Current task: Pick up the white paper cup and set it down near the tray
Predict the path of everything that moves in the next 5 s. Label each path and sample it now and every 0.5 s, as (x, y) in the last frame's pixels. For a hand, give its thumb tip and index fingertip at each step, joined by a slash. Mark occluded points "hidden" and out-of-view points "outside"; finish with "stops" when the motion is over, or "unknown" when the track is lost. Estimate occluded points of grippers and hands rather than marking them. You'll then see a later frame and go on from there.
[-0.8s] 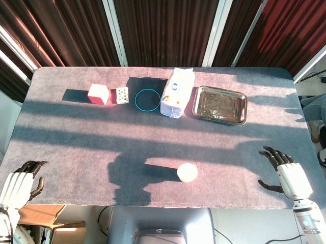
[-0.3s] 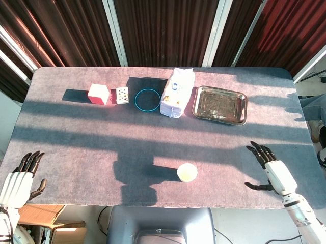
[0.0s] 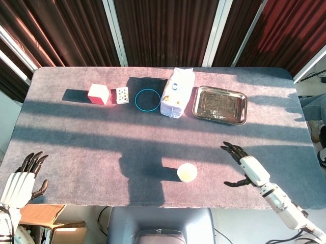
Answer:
white paper cup: (187, 173) (187, 173) (187, 173) (188, 172) (197, 165) hidden (216, 158) (217, 159) (218, 161) (219, 158) (224, 149)
right robot hand: (224, 182)/(221, 147) (204, 185)/(196, 150) (194, 185)/(185, 157) (190, 181)/(187, 162) (198, 173)/(194, 159) (212, 165)/(205, 152) (220, 164)/(202, 143) (225, 164)/(209, 138) (227, 164)/(217, 144) (227, 162)/(219, 146) (233, 151)/(226, 136)

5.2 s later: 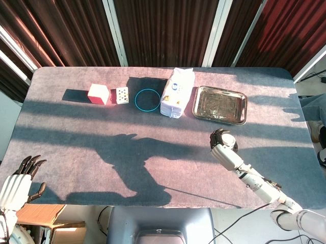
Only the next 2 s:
white paper cup: (226, 144) (221, 148) (222, 152) stops
right robot hand: (236, 146)/(229, 131) (232, 145)/(219, 133) (234, 147)/(224, 133) (242, 158)/(229, 134) (266, 165)/(273, 133)

